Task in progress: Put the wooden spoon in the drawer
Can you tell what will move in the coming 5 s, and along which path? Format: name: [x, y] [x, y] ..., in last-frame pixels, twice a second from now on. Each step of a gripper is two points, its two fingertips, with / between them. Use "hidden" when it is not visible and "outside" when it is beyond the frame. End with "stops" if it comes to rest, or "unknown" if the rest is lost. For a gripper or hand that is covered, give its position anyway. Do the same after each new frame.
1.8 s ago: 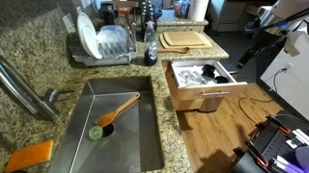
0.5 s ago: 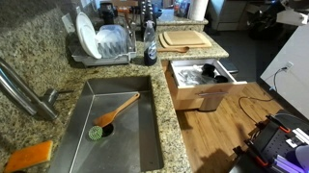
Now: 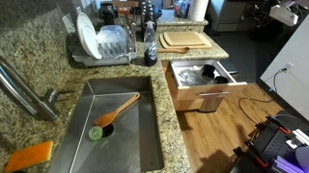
gripper: [252, 27]/[240, 23] [234, 2]/outside [217, 31]/[211, 20] [216, 33]/[208, 23] [196, 35]/[189, 24] [200, 37]/[192, 27] [205, 45]/[197, 36] [201, 49]/[194, 41] [201, 52]/[192, 44] [204, 50]/[195, 44] [203, 49]/[194, 43]

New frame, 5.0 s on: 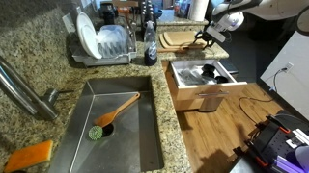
wooden spoon: [172, 50] [172, 50] [172, 50] [172, 50] [172, 50] [173, 50] [173, 50] [175, 50] [183, 35] [198, 35] [205, 53]
gripper: [203, 49]/[194, 43] [195, 52]/[187, 47] [194, 51]/[186, 46] [193, 51]/[185, 46] [193, 51]/[185, 46] [190, 51]/[186, 48] [189, 49]/[188, 49] [190, 49]/[189, 48] [206, 27]/[205, 26] [223, 25]/[222, 25] [233, 45]/[232, 45]

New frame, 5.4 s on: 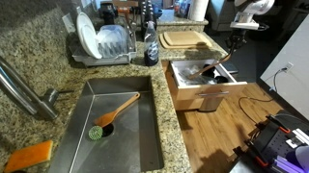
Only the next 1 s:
wooden spoon: [211, 66] [199, 68] [200, 69]
gripper: [231, 55]/[230, 55] [219, 59]/[218, 59] [217, 63]/[213, 61]

